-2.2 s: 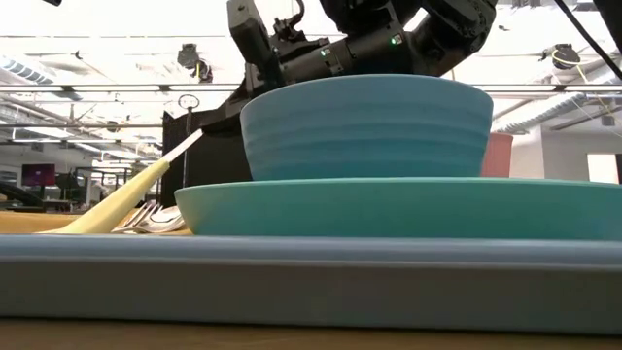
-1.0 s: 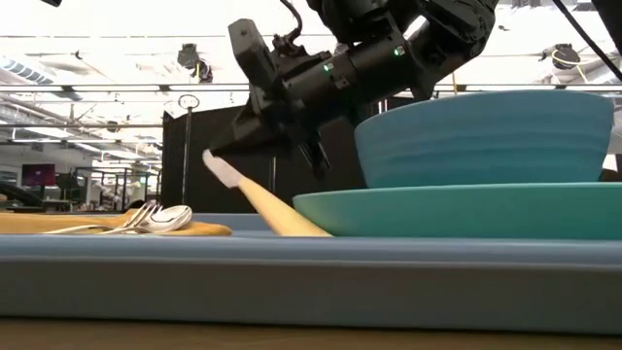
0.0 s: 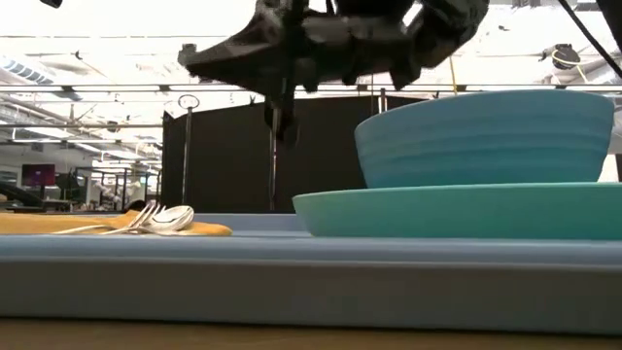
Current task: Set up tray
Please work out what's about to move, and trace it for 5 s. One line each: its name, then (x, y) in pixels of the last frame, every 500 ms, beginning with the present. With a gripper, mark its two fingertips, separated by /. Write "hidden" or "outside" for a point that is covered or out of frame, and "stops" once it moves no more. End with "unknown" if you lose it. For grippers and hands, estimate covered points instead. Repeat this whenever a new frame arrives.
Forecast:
blue ribbed bowl: (485, 148) (485, 148) (485, 148) (485, 148) (485, 148) (487, 147) (488, 146) (490, 146) (492, 146) (503, 144) (507, 131)
robot's left gripper: outside outside outside outside outside (149, 8)/(148, 7) (157, 17)/(157, 16) (153, 19)/(153, 17) (153, 19)/(152, 18) (146, 20)/(145, 19) (133, 18)/(132, 16)
robot's right gripper: (187, 59)/(187, 59) (280, 20)/(280, 22) (224, 1)/(236, 73) outside (211, 64)/(251, 121) (196, 179)/(251, 226) (137, 168)/(202, 229) (89, 123)/(158, 199) (145, 45)/(152, 125) (268, 183)/(223, 166) (248, 202)/(206, 178)

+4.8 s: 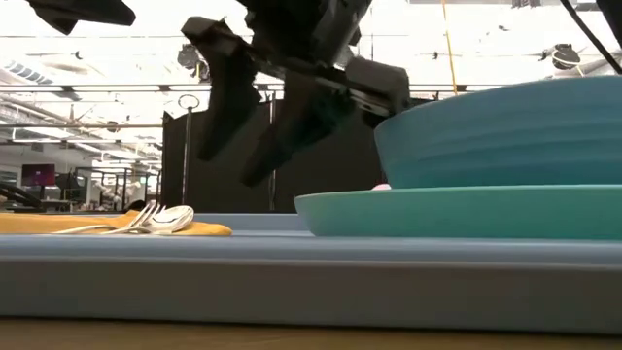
blue ribbed bowl: (517, 142) (494, 123) (472, 133) (484, 141) (466, 138) (448, 135) (451, 141) (422, 140) (396, 149) stops
teal plate: (483, 214) (483, 214) (480, 214) (480, 213) (475, 210) (471, 206) (465, 212) (442, 208) (385, 210) (373, 212) (365, 215)
metal spoon: (151, 224) (151, 224) (151, 224) (151, 224) (151, 224) (151, 224) (151, 224) (136, 225) (100, 225) stops
metal fork: (117, 223) (117, 223) (117, 223) (117, 223) (117, 223) (117, 223) (117, 223) (104, 224) (74, 225) stops
yellow cloth napkin: (109, 226) (109, 226) (109, 226) (109, 226) (109, 226) (109, 226) (109, 226) (103, 227) (96, 227) stops
robot's left gripper: (137, 18)/(136, 16) (124, 14)/(122, 12) (121, 12)/(119, 9) (116, 8)/(113, 5) (103, 3)/(100, 1) (96, 3)/(93, 1) outside (90, 2)/outside (90, 27)/(87, 25) (76, 13)/(74, 10) (95, 29)/(92, 26)
robot's right gripper: (243, 176)/(205, 154) (236, 210)/(189, 181) (179, 160)/(155, 127) (152, 80)/(163, 110) (109, 97)/(160, 165) (121, 205)/(173, 245) (120, 229)/(169, 256) (111, 275)/(162, 292) (103, 264)/(109, 267) (62, 199)/(65, 201) (30, 9)/(75, 74)

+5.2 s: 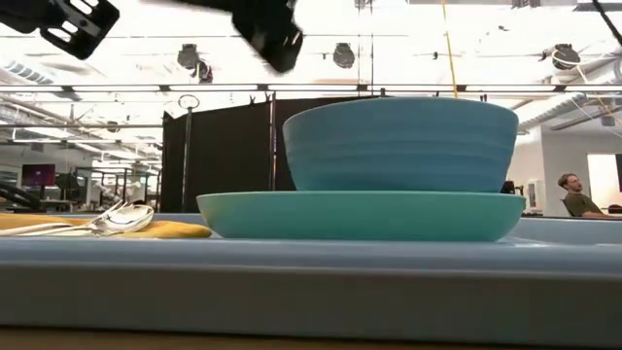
knife with pale yellow handle: hidden hidden hidden hidden hidden (72, 218) (72, 205) (69, 201) (76, 174) (69, 193) (63, 220)
robot's left gripper: (57, 13)/(46, 6) (100, 174)/(2, 176) (100, 173)/(40, 177) (88, 252)/(8, 269) (78, 257)/(23, 268) (91, 212)/(62, 219) (117, 194)/(100, 203) (91, 206)/(77, 213) (110, 165)/(101, 173) (63, 168)/(51, 175) (69, 236)/(59, 241)

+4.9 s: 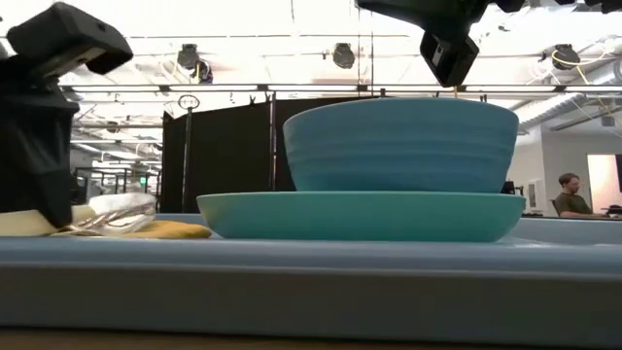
knife with pale yellow handle: (60, 218) (73, 227) (71, 227) (70, 227) (63, 232) (55, 234) stops
robot's left gripper: (52, 233)/(39, 239) (71, 233)/(62, 238) (88, 218)/(57, 239) (119, 197)/(95, 216) (104, 216)/(79, 232) (93, 211)/(69, 227) (107, 212)/(81, 229) (139, 184)/(119, 202) (147, 2)/outside outside outside
robot's right gripper: outside outside outside outside outside outside outside outside outside outside outside/(613, 185)

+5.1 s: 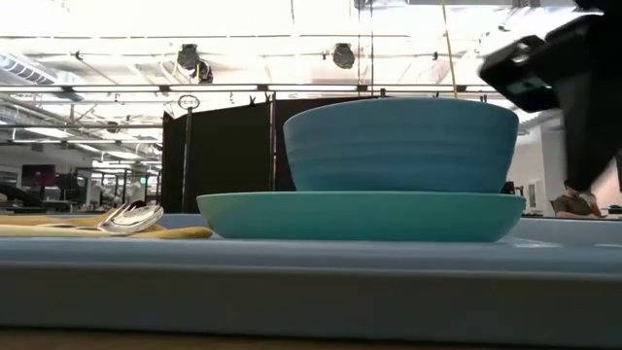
blue ribbed bowl: (400, 153) (364, 159) (338, 164) (333, 163) (333, 154) (329, 136) (327, 122) (327, 122) (327, 122) (336, 124) (370, 129)
teal plate: (361, 216) (361, 216) (361, 216) (363, 215) (370, 211) (381, 208) (391, 205) stops
robot's right gripper: outside/(593, 175) (524, 159)/(468, 155) (504, 230)/(440, 214) (465, 240)/(441, 233) (499, 241)/(493, 239) outside/(613, 217) outside/(564, 150) outside (474, 17)/(392, 52) (436, 84)/(395, 98) (435, 110)/(430, 112)

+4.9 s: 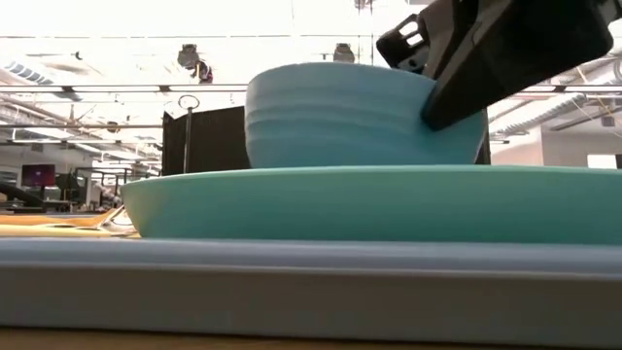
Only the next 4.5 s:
blue ribbed bowl: (364, 131) (391, 112) (413, 111) (407, 122) (387, 128) stops
robot's right gripper: (428, 115)/(425, 116) (460, 74)/(457, 75) (524, 58)/(516, 62) (522, 43)/(459, 80) (512, 6)/(440, 50) outside (403, 77)/(403, 88) (414, 143)/(419, 155) (421, 174)/(427, 188) (428, 179)/(431, 190)

